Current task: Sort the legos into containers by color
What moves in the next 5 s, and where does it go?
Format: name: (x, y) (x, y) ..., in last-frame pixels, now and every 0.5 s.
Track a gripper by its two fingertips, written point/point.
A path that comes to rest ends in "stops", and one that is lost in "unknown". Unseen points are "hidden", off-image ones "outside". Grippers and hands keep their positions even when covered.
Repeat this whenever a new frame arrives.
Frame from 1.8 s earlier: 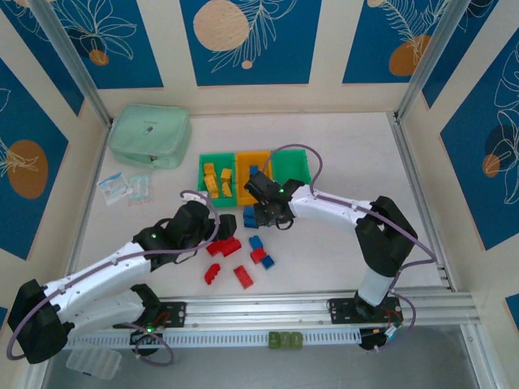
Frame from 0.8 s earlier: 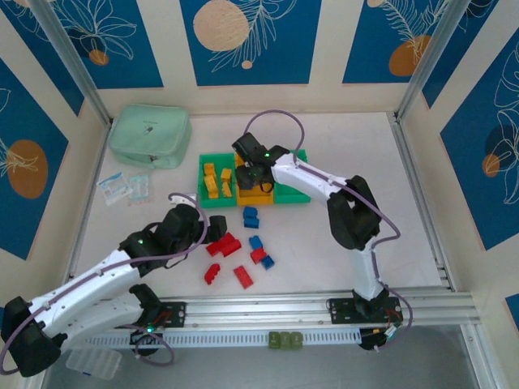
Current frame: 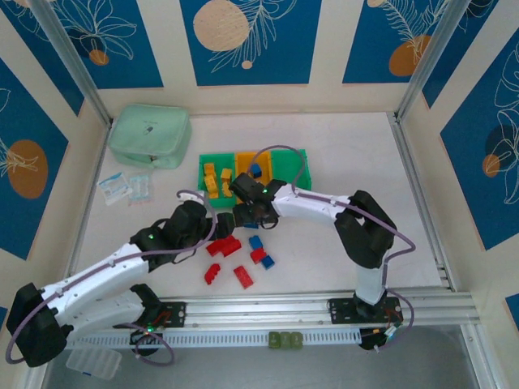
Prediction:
blue lego brick: (251, 223) hidden (251, 215) hidden (260, 186) hidden hidden hidden hidden hidden (260, 186)
robot's left gripper: (201, 220)/(229, 218) (200, 223)/(226, 219) (199, 222)/(226, 219) (203, 220)/(231, 218) (204, 213)/(231, 211) (201, 213)/(228, 210) (192, 220)/(219, 217) (189, 226)/(215, 222) (191, 227)/(218, 223) (192, 226)/(219, 223) (197, 218)/(224, 216)
robot's right gripper: (243, 219)/(265, 216) (245, 222)/(262, 220) (247, 218)/(260, 216) (249, 193)/(262, 191) (247, 177)/(263, 173) (247, 185)/(269, 179) (242, 214)/(266, 210) (243, 218)/(264, 215) (246, 214)/(258, 212) (245, 211)/(256, 209) (247, 173)/(259, 170)

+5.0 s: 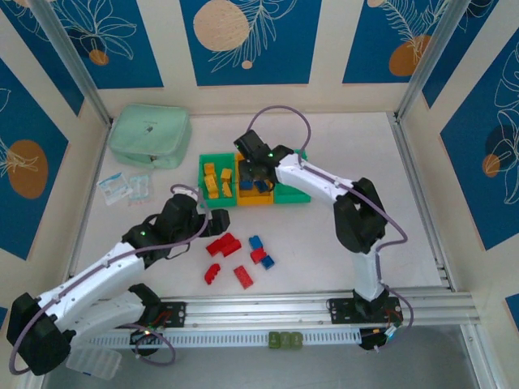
blue lego brick: (255, 242) (255, 242) (255, 242) (255, 242) (255, 242) hidden hidden hidden hidden hidden (259, 173)
robot's left gripper: (198, 218)/(224, 215) (198, 213)/(225, 210) (195, 216)/(222, 213) (201, 225)/(226, 222) (204, 224)/(228, 219) (204, 224)/(229, 219) (206, 222)/(231, 217) (210, 206)/(235, 203) (207, 203)/(232, 200) (208, 208)/(232, 205) (208, 220)/(233, 218)
robot's right gripper: (247, 172)/(259, 170) (242, 161)/(260, 157) (243, 186)/(264, 179) (253, 233)/(275, 226) (246, 242)/(267, 235) (253, 242)/(263, 239) (258, 225)/(266, 223) (252, 175)/(260, 173) (245, 167)/(262, 163) (252, 186)/(274, 179) (263, 240)/(285, 228)

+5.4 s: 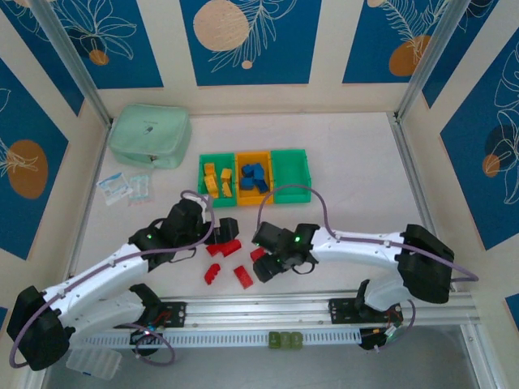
robot's left gripper: (211, 228)/(236, 226) (208, 227)/(233, 224) (208, 227)/(233, 224) (208, 222)/(233, 220) (196, 213)/(223, 211) (192, 211)/(220, 209) (198, 212)/(225, 210) (202, 222)/(228, 219) (201, 226)/(227, 222) stops
robot's right gripper: (264, 270)/(285, 257) (263, 267)/(278, 258) (267, 263)/(276, 258) (271, 235)/(280, 232) (254, 185)/(262, 183) (246, 182)/(262, 177) (247, 199)/(266, 191) (257, 243)/(278, 230) (254, 260)/(274, 247) (251, 257)/(267, 246) (254, 253)/(264, 247)

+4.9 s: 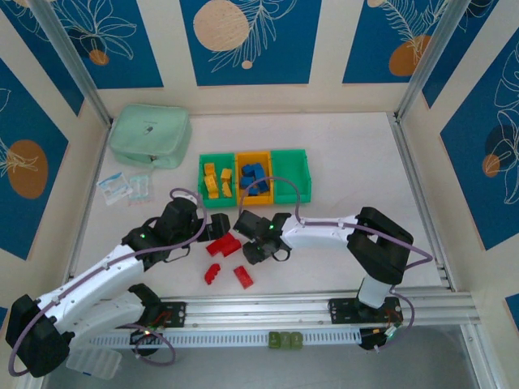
robot's left gripper: (200, 226)/(226, 222) (203, 221)/(229, 218) (217, 201)/(244, 200) (221, 194)/(247, 193) (217, 191)/(243, 190) (200, 208)/(226, 206) (185, 219)/(212, 216) (180, 223)/(207, 218) (176, 223)/(204, 218) (178, 223)/(206, 218) (187, 217)/(215, 214)
robot's right gripper: (254, 254)/(264, 247) (261, 231)/(272, 226) (285, 175)/(297, 175) (283, 164)/(297, 164) (274, 165)/(294, 163) (251, 205)/(272, 197) (231, 238)/(251, 226) (224, 254)/(246, 240) (224, 252)/(243, 241) (228, 248)/(244, 239) (249, 217)/(266, 211)

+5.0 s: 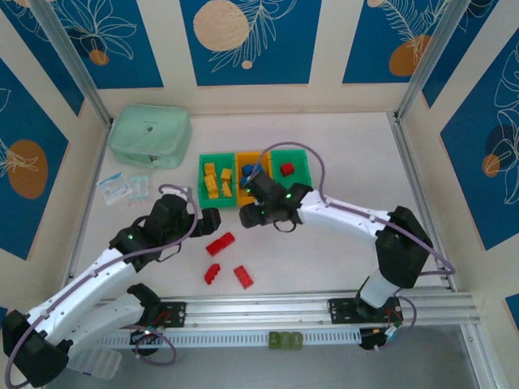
robot's left gripper: (187, 217)/(215, 214) (203, 204)/(230, 202) (210, 197)/(236, 195) (207, 197)/(234, 195) (192, 211)/(219, 209) (176, 224)/(203, 219) (173, 227)/(201, 222) (174, 227)/(201, 221) (173, 226)/(201, 220) stops
robot's right gripper: (248, 217)/(265, 212) (284, 179)/(301, 179) (280, 168)/(300, 166) (274, 169)/(297, 166) (245, 214)/(269, 206) (227, 242)/(250, 231) (224, 246)/(244, 235) (226, 245)/(244, 234) (228, 243)/(244, 233) (222, 236)/(234, 228) (232, 231)/(243, 225)

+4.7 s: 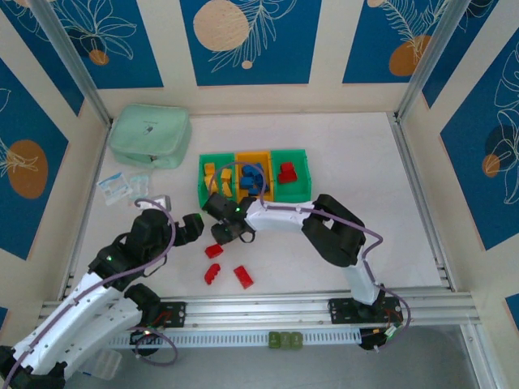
robot's left gripper: (169, 224)/(197, 218) (176, 223)/(203, 217) (204, 209)/(230, 205) (213, 202)/(238, 199) (205, 199)/(231, 197) (184, 217)/(212, 213) (167, 226)/(195, 220) (161, 231)/(189, 223) (161, 231)/(189, 224) (161, 230)/(190, 223) (180, 221)/(208, 215)
robot's right gripper: (223, 235)/(233, 228) (243, 221)/(254, 216) (284, 179)/(296, 178) (284, 171)/(302, 169) (268, 180)/(288, 176) (233, 220)/(253, 211) (213, 247)/(233, 235) (205, 251)/(223, 241) (210, 251)/(223, 244) (215, 242)/(228, 236) (267, 188)/(281, 187)

